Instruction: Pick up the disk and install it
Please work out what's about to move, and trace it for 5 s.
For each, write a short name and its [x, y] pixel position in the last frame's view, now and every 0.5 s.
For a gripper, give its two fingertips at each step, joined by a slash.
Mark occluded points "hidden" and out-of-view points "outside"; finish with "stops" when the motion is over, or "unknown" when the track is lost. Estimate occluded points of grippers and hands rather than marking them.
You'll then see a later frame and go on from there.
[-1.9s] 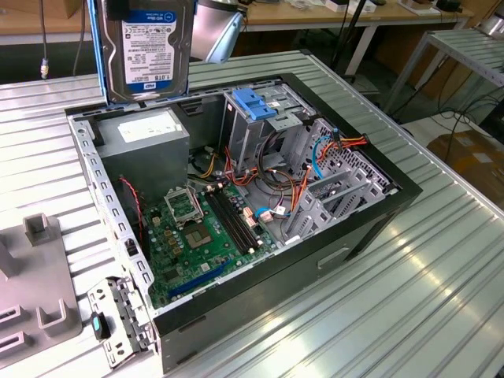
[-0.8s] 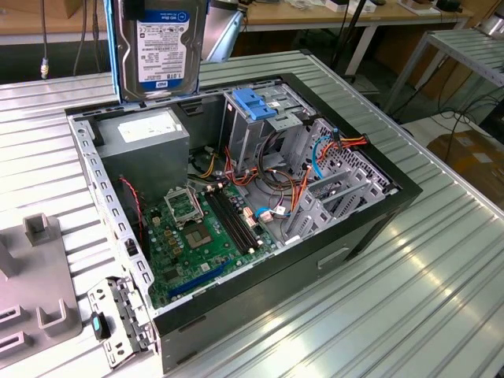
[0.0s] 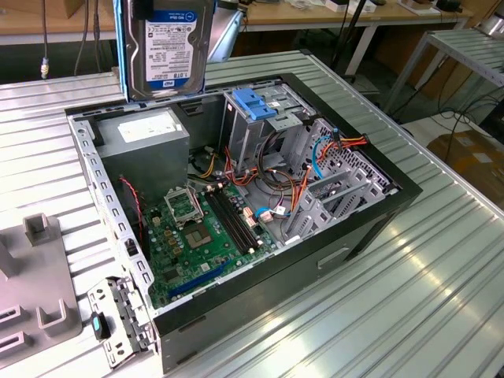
hard disk in blue caddy: [165, 40] [170, 40] [174, 40] [179, 40] [181, 41] [183, 43] [184, 44] [185, 45] stops
gripper: [135, 6]/[143, 19] [140, 6]/[148, 18] [145, 6]/[153, 18] [149, 6]/[158, 18] [153, 7]/[161, 19] [154, 8]/[162, 21] [155, 10]/[164, 22] [156, 10]/[165, 23] stops

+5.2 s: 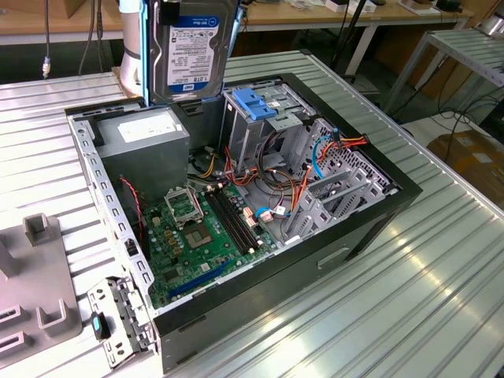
hard disk in blue caddy: [189, 46] [190, 46] [191, 46] [192, 46] [193, 46] [196, 46] [199, 46] [203, 46] [205, 46] [207, 47] [210, 50]
gripper: [160, 11]/[168, 24] [161, 11]/[170, 24] [163, 11]/[172, 24] [164, 11]/[173, 24] [165, 11]/[174, 24] [167, 11]/[176, 23] [173, 11]/[182, 23] [176, 11]/[185, 23] [178, 11]/[187, 23] [180, 12]/[189, 25] [182, 15]/[191, 27]

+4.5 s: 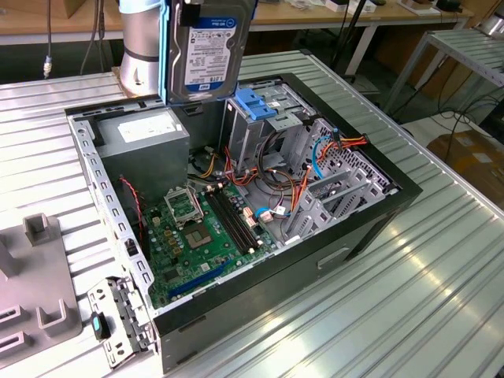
hard disk in blue caddy: [207, 47] [210, 50] [214, 53] [220, 58] [226, 64] [232, 69] [241, 74] [252, 80] [264, 85] [275, 95] [289, 109]
gripper: [180, 12]/[189, 25] [182, 15]/[191, 27] [185, 18]/[194, 31] [190, 20]/[200, 32] [194, 25]/[204, 38] [204, 37]/[214, 51] [212, 46]/[223, 61] [227, 51]/[238, 65] [240, 55]/[252, 70] [253, 70]/[266, 86] [269, 84]/[282, 100]

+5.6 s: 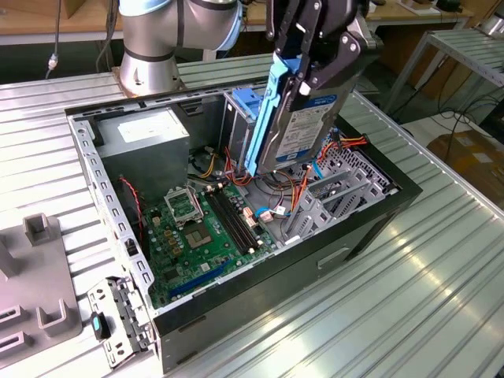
hard disk in blue caddy: [303, 115] [320, 118] [331, 120] [339, 123] [348, 127] [358, 131] [363, 136] [360, 142] [360, 143] [351, 158] [329, 194]
gripper: [282, 91]/[296, 107] [301, 94]/[315, 110] [312, 99]/[327, 114] [322, 103]/[336, 118] [335, 104]/[349, 119] [346, 105]/[360, 120] [352, 118]/[367, 133] [350, 126]/[364, 140] stops

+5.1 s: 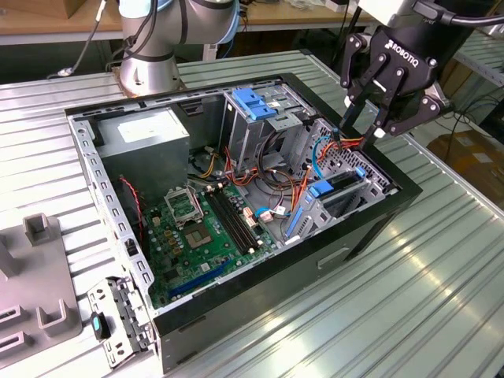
gripper: [348, 124]/[366, 143] [348, 126]/[365, 144] [351, 135]/[359, 144] [359, 144]/[359, 144] [365, 147]/[366, 147] [366, 151]/[366, 151] [366, 151]/[366, 151] [366, 151]/[366, 151] [366, 151]/[366, 151] [366, 151]/[367, 151] [371, 150]/[372, 150]

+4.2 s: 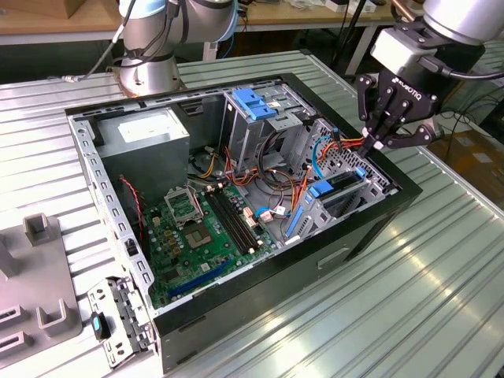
gripper: [366, 151]/[366, 152] [367, 151]/[368, 151] [374, 149]/[374, 149] [378, 147]/[378, 148] [378, 147]/[379, 147] [380, 145]/[381, 145] [381, 141]/[381, 141] [380, 136]/[380, 136] [379, 132]/[379, 132] [376, 128]/[377, 128] [375, 128]/[376, 128]

